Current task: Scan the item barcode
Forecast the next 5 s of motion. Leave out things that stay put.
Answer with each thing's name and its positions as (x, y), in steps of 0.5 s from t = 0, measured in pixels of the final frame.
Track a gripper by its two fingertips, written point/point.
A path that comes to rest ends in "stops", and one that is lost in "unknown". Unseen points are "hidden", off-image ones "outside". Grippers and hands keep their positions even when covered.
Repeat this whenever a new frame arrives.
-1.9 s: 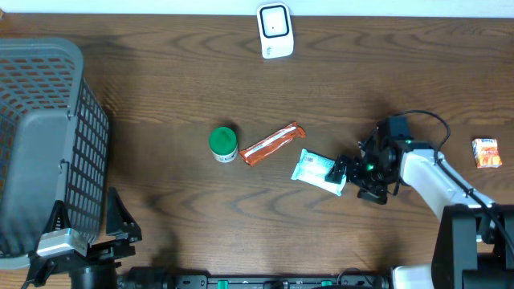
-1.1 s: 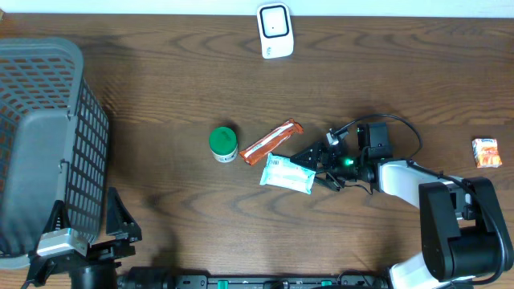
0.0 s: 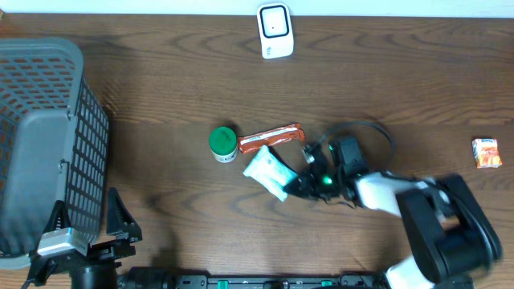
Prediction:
light teal wipes packet: (271, 173) (275, 181) (274, 183) (273, 184) (273, 184) (266, 189) (262, 193) (273, 203) (281, 217) stops
robot's right gripper: (287, 191)/(287, 191) (303, 191)/(311, 192) (286, 195)/(313, 215) (282, 175)/(311, 177) (275, 183)/(303, 171) (268, 200)/(285, 188) (276, 204)/(276, 204) (279, 190)/(279, 190) (287, 203)/(307, 192) (295, 215)/(328, 216) (285, 197)/(319, 177)

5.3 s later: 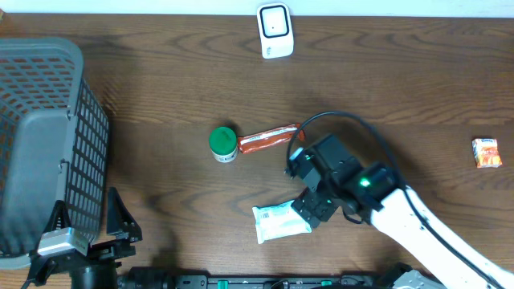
light teal wipes packet: (282, 221) (280, 219) (274, 215) (265, 205) (262, 201) (262, 195) (263, 182) (259, 172) (261, 178) (265, 176) (275, 173)
robot's right gripper: (298, 209)/(323, 180) (299, 229)/(314, 195) (300, 233)/(305, 216) (293, 192)/(293, 192) (269, 224)/(269, 224) (261, 233)/(261, 233) (236, 187)/(242, 185) (251, 201)/(278, 176) (269, 196)/(293, 170) (281, 190)/(281, 189) (291, 173)/(292, 171)

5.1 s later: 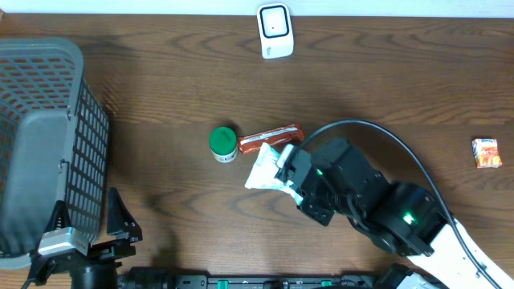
light teal wipes packet: (277, 173) (295, 113) (324, 14) (311, 10) (292, 15) (289, 20) (287, 11) (292, 10) (305, 13) (314, 17) (319, 12)
robot's left gripper: (61, 200)/(111, 189) (61, 200)/(111, 189) (61, 199)/(111, 189) (63, 200)/(113, 189) (71, 203)/(119, 192) stops
robot's right gripper: (294, 182)/(295, 180) (302, 131)/(304, 129) (337, 18)/(337, 16) outside (300, 13)/(299, 11) (296, 18)/(295, 16) outside outside (325, 9)/(324, 8) (325, 11)/(325, 9) (334, 3)/(333, 1)

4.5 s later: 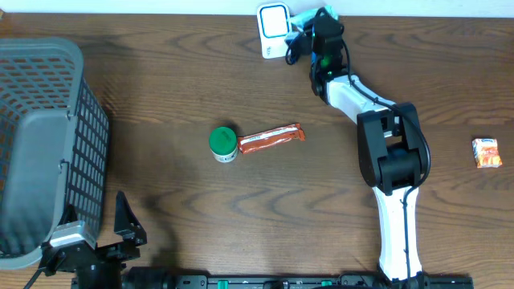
light teal wipes packet: (314, 17) (319, 12) (393, 58) (455, 103) (468, 137) stops
red-orange wrapped snack bar: (271, 138) (271, 138) (271, 138) (271, 138) (271, 138) (271, 138) (272, 138) (273, 143) (278, 143) (296, 126) (288, 119)
robot's right gripper: (325, 11)/(325, 9) (334, 3)/(333, 1) (389, 42)/(389, 40) (476, 112)/(480, 114) outside (344, 112)/(378, 120) (273, 121)/(302, 123) (281, 136)/(300, 135) (306, 157)/(306, 157) (310, 124)/(310, 124) (311, 105)/(311, 105)

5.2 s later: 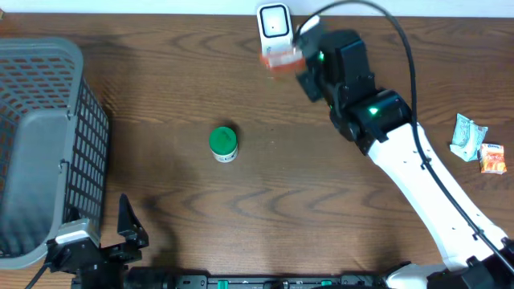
red-orange wrapped snack bar: (292, 59) hidden hidden (289, 11) (262, 24) (265, 19) hidden hidden hidden (282, 13) (276, 23)
robot's right gripper: (316, 47)/(316, 47) outside outside (296, 7)/(296, 7) (260, 27)/(260, 27) (269, 16)/(269, 16) outside outside outside (287, 21)/(287, 21) (281, 53)/(281, 53)

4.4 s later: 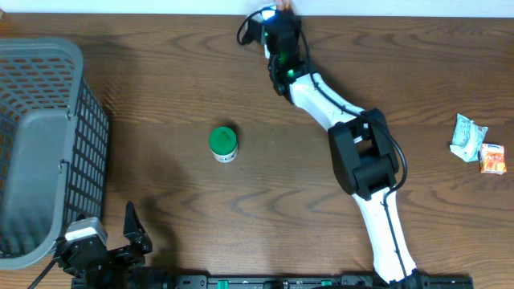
red-orange wrapped snack bar: (284, 11) (277, 21) (271, 31) hidden (487, 56) hidden hidden hidden hidden hidden hidden
robot's left gripper: (84, 212)/(129, 202) (84, 212)/(129, 202) (84, 212)/(129, 202) (84, 212)/(129, 202) (84, 212)/(129, 202) (84, 212)/(129, 202) (84, 212)/(129, 202) (84, 212)/(129, 202) (84, 212)/(129, 202) (84, 212)/(129, 202) (95, 226)/(138, 217)
robot's right gripper: (288, 14)/(288, 14) (283, 47)/(283, 47) (281, 48)/(281, 48) outside outside outside (436, 72)/(481, 85) (279, 98)/(312, 103) (191, 104)/(232, 98) (194, 98)/(236, 102) (202, 128)/(241, 131)

